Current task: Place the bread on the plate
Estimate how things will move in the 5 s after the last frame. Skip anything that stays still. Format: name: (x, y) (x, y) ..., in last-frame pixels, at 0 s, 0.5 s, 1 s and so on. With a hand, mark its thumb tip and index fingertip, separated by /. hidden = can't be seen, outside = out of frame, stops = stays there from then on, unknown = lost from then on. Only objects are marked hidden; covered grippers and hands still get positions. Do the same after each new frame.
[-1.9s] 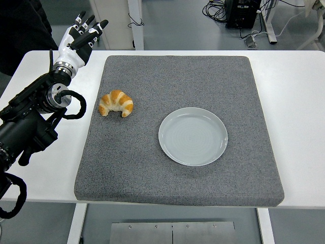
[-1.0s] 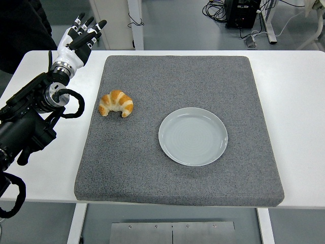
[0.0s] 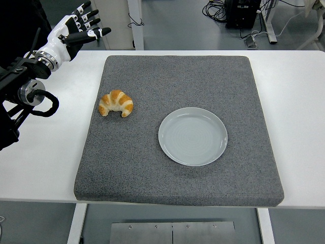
croissant bread: (116, 103) (116, 103) (116, 103) (116, 103) (116, 103) (116, 103) (116, 103) (116, 103) (116, 103) (117, 103) (118, 78)
white and black robot hand: (110, 29)/(90, 3) (122, 58)/(112, 16) (124, 78)/(123, 30) (123, 90)/(131, 41) (113, 96)/(126, 50) (108, 104)/(121, 60) (110, 112)/(124, 71) (118, 114)/(130, 74) (121, 113)/(134, 82) (123, 112)/(134, 93) (125, 88)/(134, 72)

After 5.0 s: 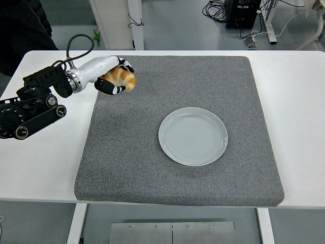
croissant bread: (118, 78) (124, 55) (165, 61) (195, 67) (213, 77) (221, 99) (213, 112) (205, 123) (198, 129) (192, 131) (192, 130)
white and black robot hand: (125, 88)/(134, 72) (131, 65)/(140, 47) (171, 72)/(184, 54) (201, 78)/(216, 59) (218, 88)/(236, 70) (225, 108)/(244, 93) (217, 121)/(235, 105) (209, 130)/(227, 116) (201, 137)/(220, 122) (196, 140)/(216, 122) (196, 141)/(223, 110)

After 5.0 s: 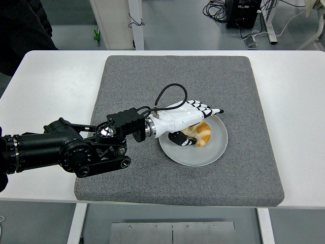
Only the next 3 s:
white and black robot hand: (196, 142)/(223, 111) (198, 131)/(220, 88) (194, 107)/(203, 58) (175, 71)/(164, 31) (152, 55)/(131, 30) (137, 50)/(113, 34) (126, 46)/(102, 34)

